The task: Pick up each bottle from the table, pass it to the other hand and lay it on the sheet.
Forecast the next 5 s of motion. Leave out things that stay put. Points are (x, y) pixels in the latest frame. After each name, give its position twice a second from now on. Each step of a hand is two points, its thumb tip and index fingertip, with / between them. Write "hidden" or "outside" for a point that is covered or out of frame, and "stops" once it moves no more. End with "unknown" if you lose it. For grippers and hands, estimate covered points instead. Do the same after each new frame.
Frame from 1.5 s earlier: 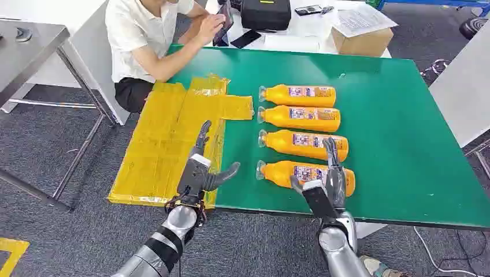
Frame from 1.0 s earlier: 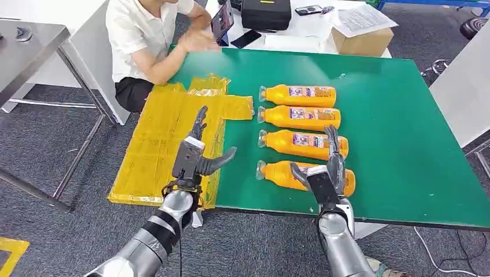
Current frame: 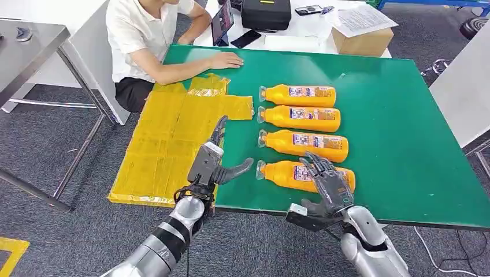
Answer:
orange juice bottle: (308, 177) (308, 177) (308, 177) (307, 175) (306, 173) (305, 172) (304, 172) (303, 173) (305, 170) (305, 161) (241, 172)
left robot hand: (252, 160)/(227, 116) (251, 162)/(225, 119) (250, 164)/(224, 121) (250, 162)/(224, 119) (250, 160)/(224, 117) (249, 160)/(223, 117) (247, 167)/(220, 123) (246, 173)/(217, 130) (247, 189)/(219, 145) (232, 219)/(217, 178) (245, 211)/(227, 173)
right robot hand: (302, 201)/(301, 158) (309, 200)/(314, 159) (315, 198)/(327, 161) (318, 194)/(327, 159) (321, 189)/(327, 157) (323, 187)/(327, 157) (322, 191)/(327, 161) (321, 195)/(327, 165) (322, 199)/(332, 165) (313, 190)/(333, 158) (260, 199)/(273, 161)

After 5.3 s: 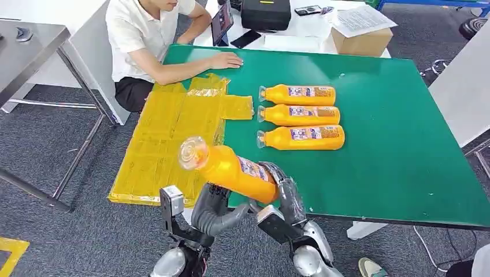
orange juice bottle: (231, 171) (220, 173) (214, 172) (213, 170) (214, 168) (209, 165) (193, 156) (188, 152) (193, 156) (191, 154) (183, 124)
orange juice bottle: (303, 138) (303, 138) (303, 138) (303, 138) (303, 138) (303, 138) (303, 138) (309, 154) (313, 170) stops
left robot hand: (247, 206)/(224, 167) (240, 193)/(219, 151) (236, 185)/(220, 149) (236, 183)/(224, 155) (228, 184)/(219, 152) (211, 184)/(211, 146) (196, 173)/(202, 140) (193, 170)/(195, 134) (210, 167)/(211, 125) (240, 161)/(237, 111) (263, 174)/(244, 113)
right robot hand: (251, 202)/(260, 163) (245, 205)/(246, 165) (235, 206)/(238, 165) (227, 208)/(234, 163) (272, 198)/(308, 149) (355, 189)/(425, 139) (377, 193)/(433, 141) (359, 188)/(402, 138) (352, 187)/(392, 139) (335, 187)/(381, 141) (312, 190)/(356, 149)
human hand on the left: (232, 54)/(243, 60) (232, 54)/(243, 60) (232, 54)/(243, 60) (232, 54)/(243, 60) (232, 54)/(243, 60) (232, 54)/(243, 60) (246, 81)/(256, 89) (267, 129)/(273, 142) (274, 140)/(280, 153) (246, 131)/(252, 141) (198, 117)/(198, 126)

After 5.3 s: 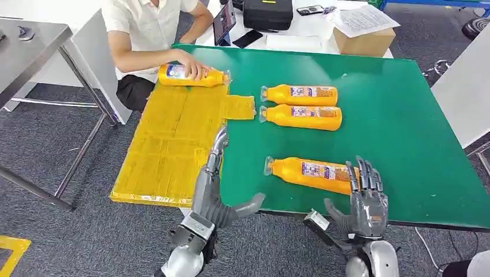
orange juice bottle: (314, 174) (314, 173) (313, 172) (313, 171) (312, 169) (310, 168) (304, 166) (299, 165) (288, 164) (252, 172) (223, 182)
left robot hand: (263, 195)/(226, 127) (272, 207)/(241, 136) (280, 219)/(256, 145) (286, 227)/(268, 151) (289, 229)/(274, 154) (280, 227)/(266, 158) (254, 220)/(238, 164) (227, 212)/(210, 169) (216, 212)/(199, 173) (228, 215)/(212, 170) (244, 207)/(223, 167)
right robot hand: (327, 200)/(349, 162) (328, 198)/(346, 158) (330, 196)/(343, 155) (330, 193)/(340, 152) (327, 188)/(337, 153) (323, 187)/(333, 155) (316, 191)/(328, 158) (309, 194)/(324, 162) (297, 194)/(312, 161) (266, 203)/(275, 164) (247, 212)/(246, 173)
human hand on the left: (209, 69)/(202, 78) (205, 82)/(204, 91) (201, 96)/(206, 105) (198, 104)/(207, 113) (198, 104)/(207, 113) (202, 103)/(210, 111) (212, 99)/(220, 106) (223, 96)/(229, 100) stops

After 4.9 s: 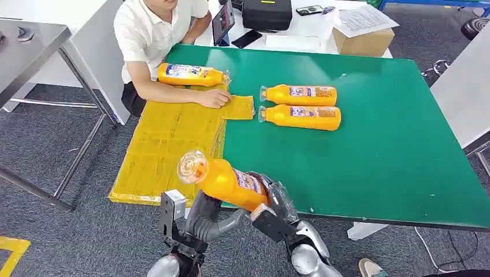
orange juice bottle: (226, 182) (215, 181) (204, 180) (183, 179) (179, 173) (192, 162) (201, 160) (207, 164) stops
orange juice bottle: (302, 117) (302, 117) (302, 117) (302, 117) (302, 117) (302, 117) (302, 117) (305, 128) (314, 155) (314, 166) (311, 174)
left robot hand: (245, 210)/(222, 173) (240, 197)/(222, 154) (227, 193)/(211, 153) (204, 190)/(191, 156) (195, 186)/(185, 152) (198, 178)/(198, 144) (204, 176)/(213, 140) (222, 180)/(223, 135) (244, 176)/(234, 129) (254, 184)/(237, 132) (260, 196)/(239, 138)
right robot hand: (250, 213)/(250, 173) (236, 213)/(238, 173) (237, 216)/(246, 175) (254, 222)/(263, 178) (300, 224)/(323, 173) (352, 223)/(404, 161) (353, 220)/(404, 159) (350, 221)/(401, 160) (351, 223)/(402, 163) (336, 213)/(374, 161) (318, 201)/(337, 160)
human hand on the left: (227, 93)/(232, 98) (226, 93)/(231, 98) (226, 93)/(231, 98) (226, 93)/(232, 98) (226, 93)/(232, 98) (226, 93)/(232, 98) (227, 93)/(232, 98) (243, 106)/(245, 112) (279, 138)/(272, 151) (284, 151)/(275, 162) (280, 159)/(273, 167)

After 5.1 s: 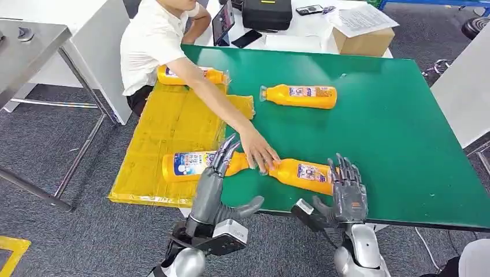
orange juice bottle: (207, 165) (199, 139) (194, 107) (194, 97) stops
orange juice bottle: (311, 176) (311, 176) (311, 176) (311, 176) (313, 175) (316, 171) (315, 168) (310, 165) (307, 162) (313, 155) (300, 152)
left robot hand: (262, 198)/(239, 139) (265, 201)/(244, 143) (268, 204)/(250, 147) (271, 209)/(255, 149) (275, 209)/(258, 150) (279, 206)/(261, 150) (282, 208)/(266, 154) (284, 213)/(271, 161) (285, 219)/(273, 169) (276, 229)/(263, 180) (270, 217)/(255, 171)
right robot hand: (315, 198)/(330, 159) (318, 201)/(325, 161) (322, 200)/(331, 161) (330, 199)/(340, 160) (336, 196)/(347, 160) (341, 193)/(351, 160) (341, 192)/(348, 160) (337, 191)/(343, 161) (333, 191)/(340, 162) (331, 191)/(345, 160) (317, 190)/(333, 158)
human hand on the left: (279, 161)/(273, 168) (238, 133)/(230, 146) (222, 110)/(209, 118) (222, 98)/(211, 107) (209, 115)/(203, 123) (199, 128)/(196, 134) stops

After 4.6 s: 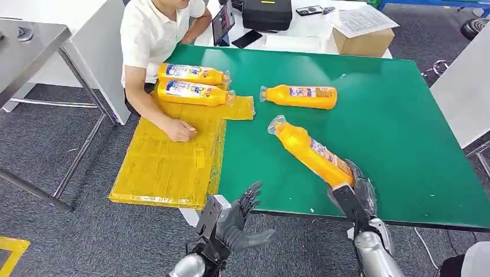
orange juice bottle: (314, 154) (297, 152) (280, 150) (265, 151) (250, 152) (235, 149) (229, 147) (222, 144) (175, 127) (187, 139) (199, 151)
orange juice bottle: (299, 96) (299, 96) (299, 96) (299, 96) (299, 96) (299, 96) (299, 96) (299, 96) (299, 96) (302, 108) (304, 120)
left robot hand: (275, 231)/(261, 182) (269, 213)/(254, 169) (264, 195)/(246, 155) (258, 181)/(239, 145) (253, 171)/(234, 139) (249, 161)/(236, 133) (248, 159)/(239, 131) (242, 155)/(232, 130) (201, 138)/(170, 121) (201, 152)/(188, 128) (201, 165)/(207, 135)
right robot hand: (330, 191)/(346, 160) (314, 190)/(330, 157) (298, 189)/(314, 155) (282, 189)/(297, 154) (264, 190)/(278, 155) (252, 189)/(265, 152) (246, 192)/(260, 149) (243, 199)/(264, 147) (309, 166)/(368, 131) (320, 174)/(367, 133) (332, 182)/(366, 135)
human hand on the left: (195, 129)/(193, 135) (195, 129)/(193, 135) (195, 129)/(193, 135) (195, 129)/(193, 135) (195, 129)/(193, 135) (194, 129)/(193, 135) (197, 122)/(195, 129) (207, 105)/(205, 114) (274, 85)/(269, 97) (275, 98)/(271, 111) (276, 111)/(274, 125)

